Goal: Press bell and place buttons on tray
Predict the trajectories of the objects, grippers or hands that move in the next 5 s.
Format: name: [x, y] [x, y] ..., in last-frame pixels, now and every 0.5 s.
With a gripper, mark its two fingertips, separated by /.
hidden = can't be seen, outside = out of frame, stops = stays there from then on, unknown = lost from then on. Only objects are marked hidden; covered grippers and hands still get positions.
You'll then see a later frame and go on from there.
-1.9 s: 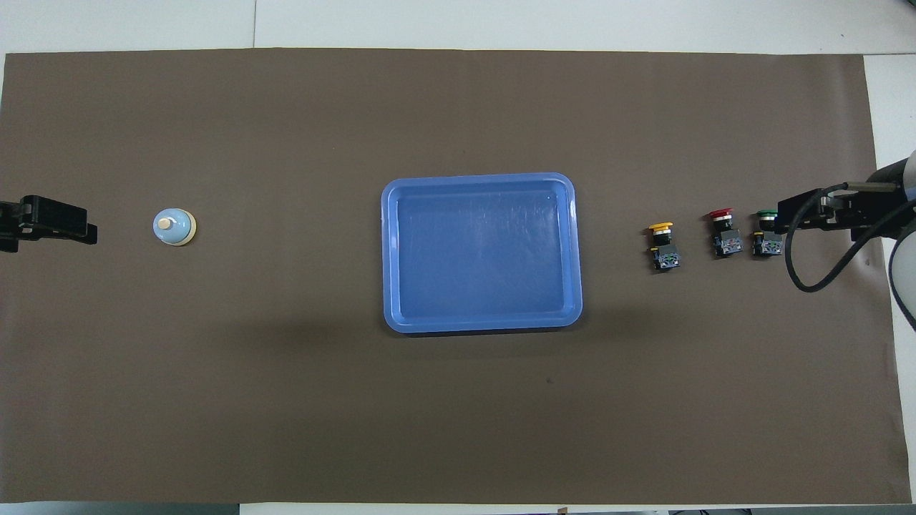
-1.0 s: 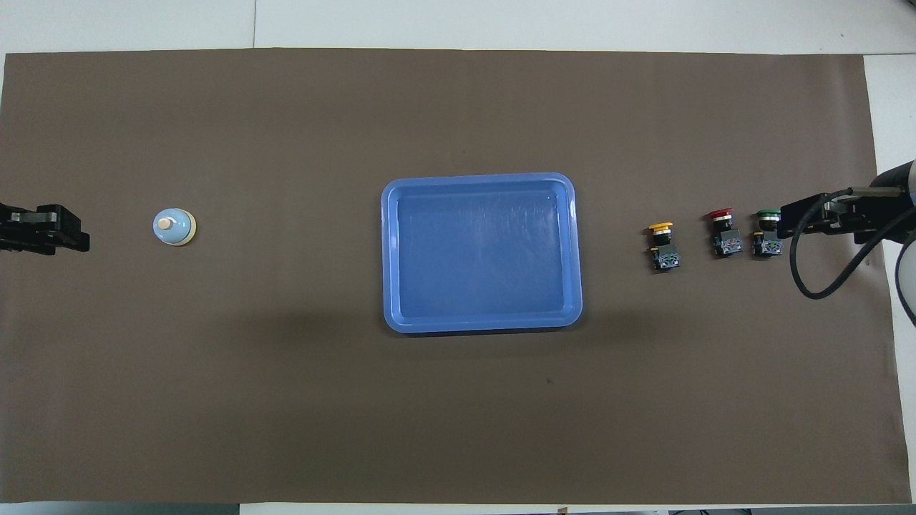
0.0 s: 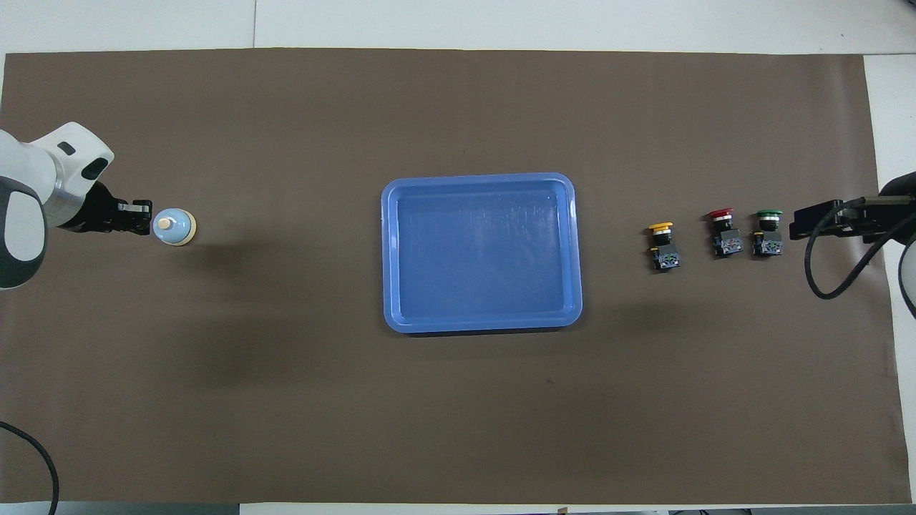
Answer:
green push button: [767, 233] [767, 233] [767, 233] [767, 233] [767, 233] [767, 233] [747, 204] hidden hidden hidden [535, 252]
robot's left gripper: [146, 226]/[146, 226] [162, 225]/[161, 225] [150, 221]/[144, 221] [120, 211]/[58, 217] [67, 240]/outside [73, 248]/outside [68, 227]/outside [79, 230]/[0, 238] [92, 237]/[17, 245] [95, 238]/[20, 245] [83, 238]/[6, 246]
robot's right gripper: [865, 234]/[795, 232] [848, 215]/[783, 214] [802, 217]/[748, 217] [813, 228]/[760, 227] [801, 237]/[752, 237] [781, 241]/[760, 241] [728, 204]/[704, 205] [592, 236]/[568, 236] [550, 258]/[528, 258] [589, 245]/[536, 243] [745, 206]/[691, 206]

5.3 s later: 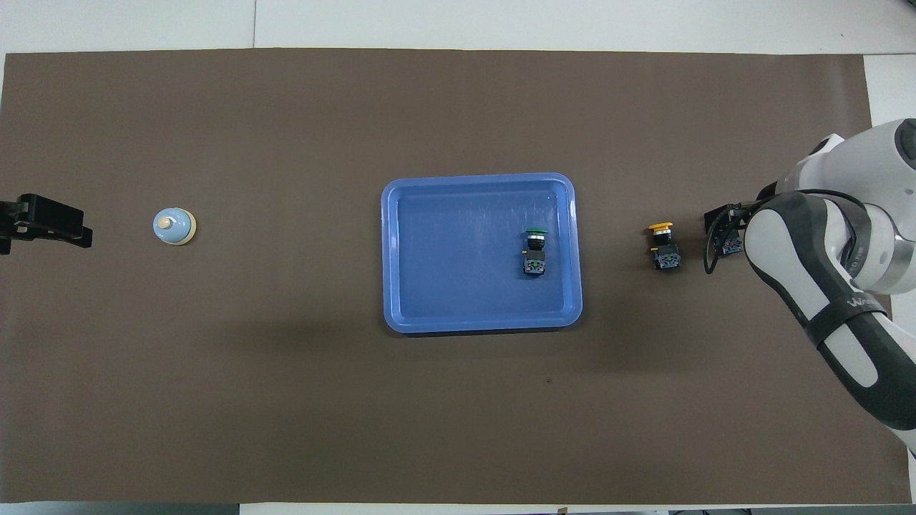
red push button: [724, 233] [724, 233] [717, 226] [711, 220] hidden hidden [481, 256] stops
robot's right gripper: [765, 223]/[713, 226] [766, 238]/[717, 244] [738, 238]/[717, 241] [607, 241]/[583, 238] [496, 274]/[474, 270] [498, 271]/[473, 266] [549, 254]/[498, 245] [696, 230]/[643, 226] [707, 239]/[656, 237] [695, 250]/[646, 250] [679, 254]/[646, 254]

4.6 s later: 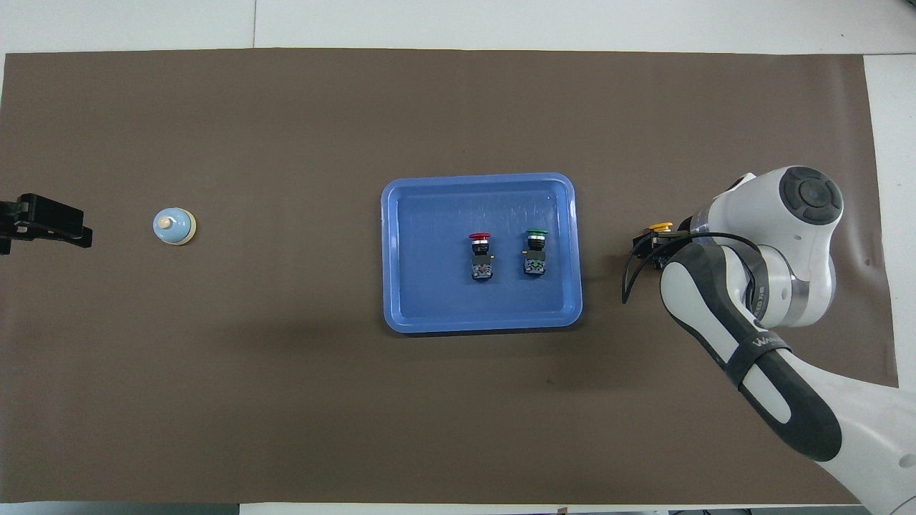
yellow push button: [663, 246] [660, 245] hidden hidden hidden hidden hidden hidden [439, 272] stops
robot's right gripper: [693, 252]/[645, 251] [673, 251]/[649, 251] [632, 237]/[609, 236] [510, 258]/[487, 254] [453, 273]/[432, 268] [453, 277]/[431, 272] [453, 281]/[431, 280] [461, 279]/[426, 280] [522, 242]/[466, 243] [634, 214]/[569, 217] [766, 211]/[694, 219]

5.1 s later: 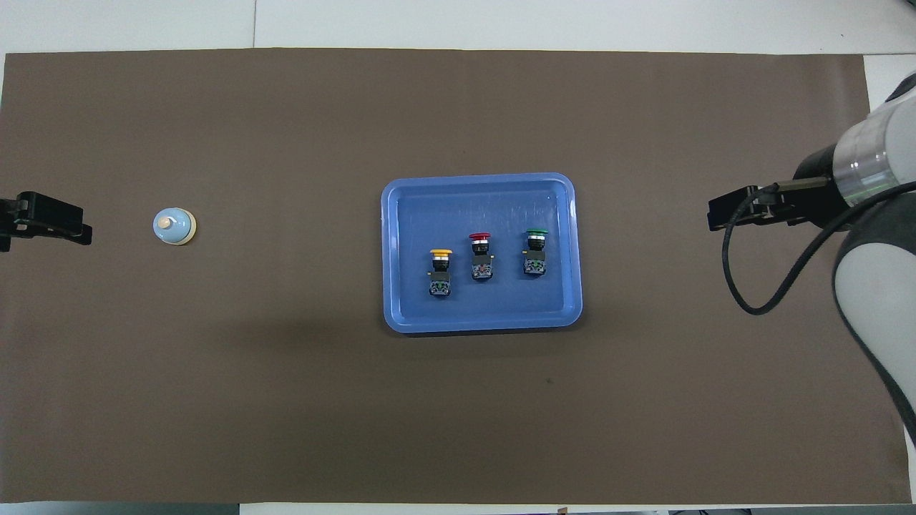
robot's left gripper: [82, 236]/[5, 244] [64, 237]/[46, 240] [119, 220]/[118, 220] [146, 215]/[146, 215] [160, 219]/[160, 219] [152, 216]/[151, 216] [121, 215]/[120, 215] [113, 226]/[74, 232] [119, 231]/[52, 239] [103, 241]/[31, 249] [76, 255]/outside
robot's right gripper: [787, 216]/[714, 221] [835, 224]/[760, 225] [839, 229]/[764, 231] [841, 230]/[766, 232] [846, 228]/[770, 230] stops

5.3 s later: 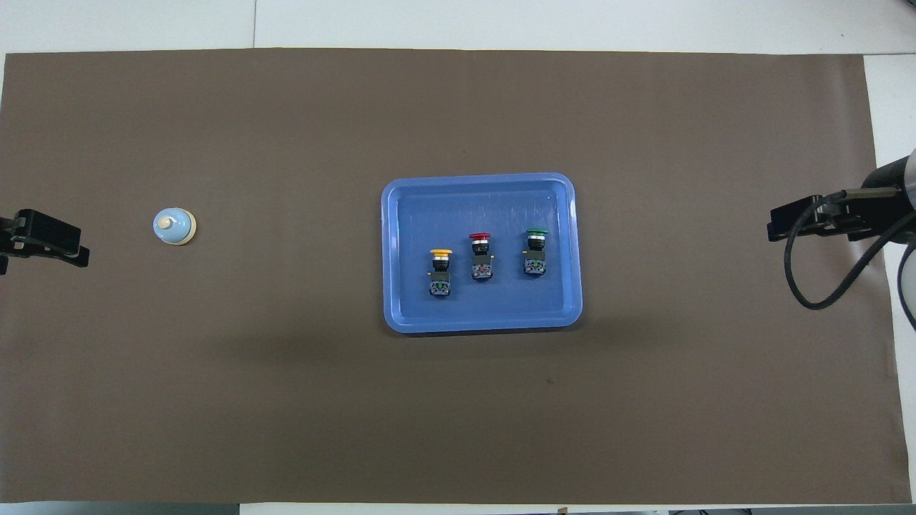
robot's left gripper: [79, 258]/[2, 267] [95, 260]/[17, 265] stops

